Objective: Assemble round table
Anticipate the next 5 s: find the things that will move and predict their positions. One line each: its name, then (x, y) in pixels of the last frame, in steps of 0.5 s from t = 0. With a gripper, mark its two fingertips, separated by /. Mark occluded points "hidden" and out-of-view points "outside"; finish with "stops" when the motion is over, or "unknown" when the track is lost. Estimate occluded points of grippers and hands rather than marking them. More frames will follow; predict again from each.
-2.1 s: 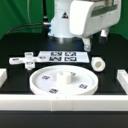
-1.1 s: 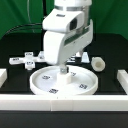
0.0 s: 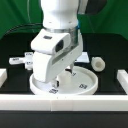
white round tabletop: (64, 82) (63, 82) (69, 83) (79, 84) (83, 84) (87, 84) stops
gripper: (56, 86)/(67, 76) (59, 84)/(66, 77) (60, 84)/(67, 77) (78, 86)/(83, 79) (84, 86)/(88, 79) (84, 87)/(89, 78) (80, 84)/(88, 73) (78, 65)/(91, 58) (81, 63)/(96, 57) (84, 59)/(104, 58) (88, 58)/(109, 58)

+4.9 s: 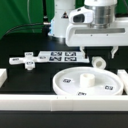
white cylindrical table leg: (99, 63) (99, 63) (99, 63) (99, 63) hidden hidden hidden (100, 46) (100, 48) (104, 41) (99, 47)
gripper: (88, 58)/(109, 58) (89, 58)/(109, 57) (89, 57)/(108, 57) (87, 60)/(106, 60) (88, 65)/(107, 65) (92, 66)/(104, 66) (92, 65)/(104, 64) (94, 48)/(106, 47) (94, 51)/(107, 49) (97, 43)/(111, 41) (93, 47)/(108, 45)

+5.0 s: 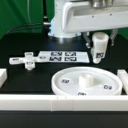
white cylindrical table leg: (99, 47) (96, 53) (91, 57) (89, 60) (88, 62) (87, 64) stops
gripper: (93, 47)/(108, 45) (89, 50)/(103, 49) (86, 51)/(100, 51) (82, 56)/(96, 55) (83, 59)/(96, 58) (81, 61)/(95, 61) (78, 61)/(99, 60) (76, 51)/(99, 51) (78, 54)/(100, 52) (79, 54)/(101, 51) (76, 58)/(97, 55)

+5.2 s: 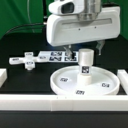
white round tabletop: (85, 83) (85, 83) (86, 83) (88, 83) (88, 83) (88, 83) stops
white cylindrical table leg: (86, 64) (85, 64) (86, 64) (87, 64) stops
gripper: (74, 59)/(95, 55) (78, 58)/(91, 56) (78, 58)/(92, 56) (80, 58)/(95, 58) (82, 57)/(94, 59) (85, 56)/(93, 59) (88, 56)/(89, 60) (88, 55)/(92, 61) (84, 56)/(97, 60) (80, 57)/(102, 58) (78, 58)/(102, 56)

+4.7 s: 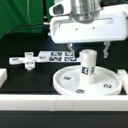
gripper: (79, 58)/(102, 57) (79, 58)/(103, 55) (83, 59)/(102, 54) (88, 61)/(97, 54) (88, 64)/(91, 56) (90, 64)/(86, 56) (89, 64)/(85, 57) (87, 63)/(84, 58) (82, 63)/(88, 58) (81, 63)/(90, 59) (80, 62)/(94, 60)

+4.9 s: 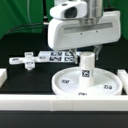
gripper: (79, 62)/(92, 60) (82, 61)/(96, 61) (83, 60)/(96, 62) (89, 59)/(97, 62) (91, 59)/(96, 63) (89, 58)/(104, 62) (85, 59)/(107, 61) (79, 63)/(103, 62) (79, 64)/(102, 60) (82, 65)/(99, 59) (87, 66)/(95, 59)

